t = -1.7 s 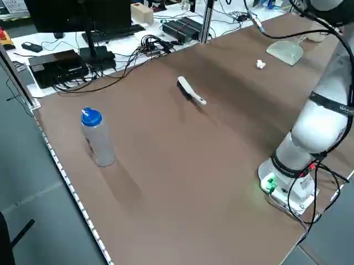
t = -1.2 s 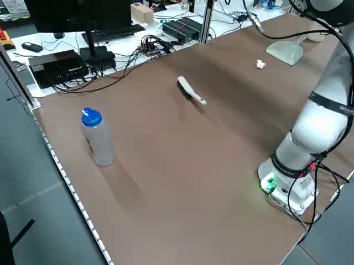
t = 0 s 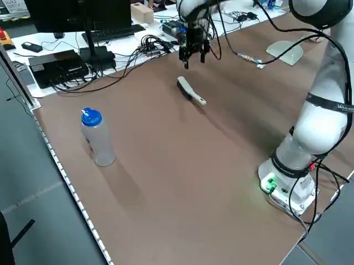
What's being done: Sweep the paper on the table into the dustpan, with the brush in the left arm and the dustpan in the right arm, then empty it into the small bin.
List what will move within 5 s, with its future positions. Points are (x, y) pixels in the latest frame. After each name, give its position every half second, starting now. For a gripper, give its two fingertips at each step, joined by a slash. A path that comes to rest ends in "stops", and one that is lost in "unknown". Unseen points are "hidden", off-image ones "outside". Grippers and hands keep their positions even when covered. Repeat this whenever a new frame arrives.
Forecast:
white brush with black bristles: (190, 91) (190, 91) (190, 91) (190, 91) (189, 91) (189, 87) (188, 69) (205, 67) (223, 65) (236, 65) (252, 66)
pale green dustpan: (286, 51) (286, 51) (286, 51) (286, 51) (286, 51) (286, 51) (286, 51) (283, 54) (279, 56) (275, 59) (272, 61)
left gripper: (186, 68)/(203, 62) (187, 83)/(203, 79) (189, 94)/(204, 91) (192, 102)/(205, 99) (195, 102)/(203, 99) (196, 99)/(201, 95) (196, 81)/(201, 78) (215, 78)/(220, 75) (234, 75)/(238, 71) (247, 74)/(252, 71) (264, 74)/(268, 71)
right gripper: (299, 11)/(313, 16) (295, 26)/(310, 31) (294, 35)/(308, 40) (295, 39)/(307, 43) (297, 39)/(305, 43) (299, 39)/(303, 42) (298, 39)/(302, 41) (295, 41)/(299, 43) (292, 43)/(296, 45) (290, 47)/(294, 49) (289, 49)/(293, 51)

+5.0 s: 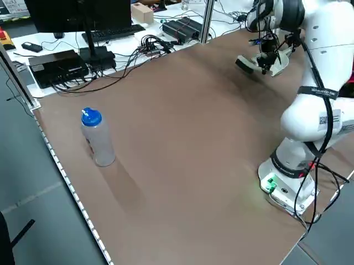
white brush with black bristles: (252, 66) (257, 67) (264, 67) (261, 64) (240, 61) (219, 57) (198, 61) (189, 77) (193, 89) stops
pale green dustpan: (272, 61) (268, 62) (267, 62) (268, 59) (268, 51) (268, 43) (269, 36) (270, 28) (272, 20) (274, 15) hidden
left gripper: (264, 74)/(268, 71) (270, 76)/(274, 72) (278, 76)/(282, 72) (275, 72)/(279, 68) (254, 68)/(258, 64) (233, 64)/(237, 60) (212, 70)/(216, 66) (201, 88)/(205, 84) (204, 99)/(208, 95) (204, 97)/(209, 93) (197, 87)/(207, 82)
right gripper: (289, 49)/(293, 51) (287, 51)/(291, 53) (286, 51)/(290, 54) (287, 48)/(291, 51) (288, 41)/(292, 43) (288, 34)/(293, 36) (290, 27)/(294, 29) (292, 20)/(296, 22) (293, 12)/(298, 14) (295, 6)/(300, 8) outside

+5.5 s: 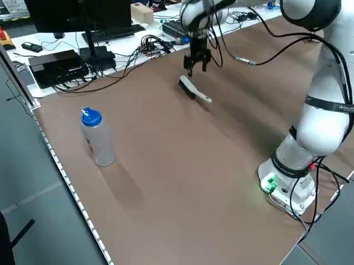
pale green dustpan: hidden hidden hidden (325, 10) (327, 12) (329, 13) (330, 13) (332, 14) stops

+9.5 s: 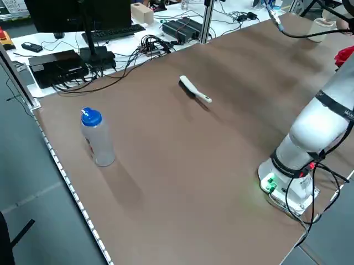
pale green dustpan: (336, 12) (336, 12) (336, 11) (337, 11) (337, 10) (336, 12) (336, 11) (336, 11) (336, 10) (334, 9) (329, 5)

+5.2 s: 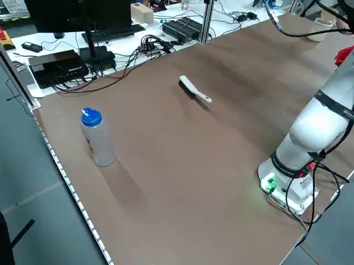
pale green dustpan: (326, 3) (311, 9) (295, 14) (290, 22) (291, 31) (289, 38) (288, 42) (287, 46) stops
right gripper: outside outside (304, 4)/(309, 7) (303, 8)/(307, 11) (301, 16)/(305, 18) (300, 23)/(304, 25) (298, 28)/(303, 30) (297, 31)/(303, 34) (296, 28)/(304, 31) (297, 15)/(308, 19) (298, 2)/(312, 7)

